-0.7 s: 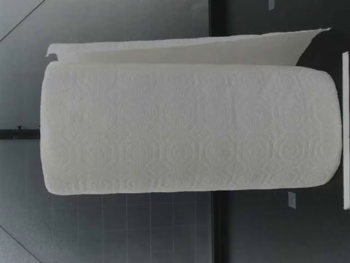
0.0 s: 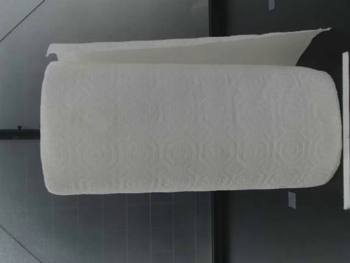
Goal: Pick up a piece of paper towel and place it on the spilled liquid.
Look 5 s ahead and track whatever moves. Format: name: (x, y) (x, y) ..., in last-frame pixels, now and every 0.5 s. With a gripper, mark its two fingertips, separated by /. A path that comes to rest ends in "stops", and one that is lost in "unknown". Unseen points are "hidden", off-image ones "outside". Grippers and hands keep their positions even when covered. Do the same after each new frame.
white paper towel sheet: (186, 57) (186, 57) (186, 57) (186, 56) (185, 55) (184, 54) (182, 50) (183, 45) (194, 31) (236, 21) (305, 10)
left gripper: outside outside (39, 132)/(48, 135) (48, 132)/(56, 135) (49, 132)/(57, 135) (49, 133)/(57, 136) (49, 135)/(56, 138) (49, 135)/(56, 139) (48, 134)/(55, 137) (46, 137)/(54, 140) (46, 138)/(54, 141)
right gripper: outside outside outside outside outside (167, 60)/(162, 36) (162, 56)/(159, 39) (158, 42)/(157, 36) (173, 12)/(172, 9) outside outside

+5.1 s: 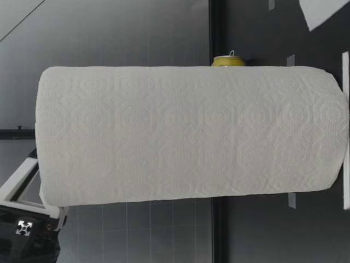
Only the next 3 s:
white paper towel sheet: (320, 8) (279, 10) (260, 8) (243, 11) (236, 17) (229, 28) (238, 36)
left gripper: (46, 138)/(54, 141) (33, 141)/(42, 143) (2, 145)/(10, 146) outside outside outside outside
right gripper: outside outside outside outside (226, 0)/(226, 0) (228, 7)/(228, 5) (230, 9)/(229, 6)

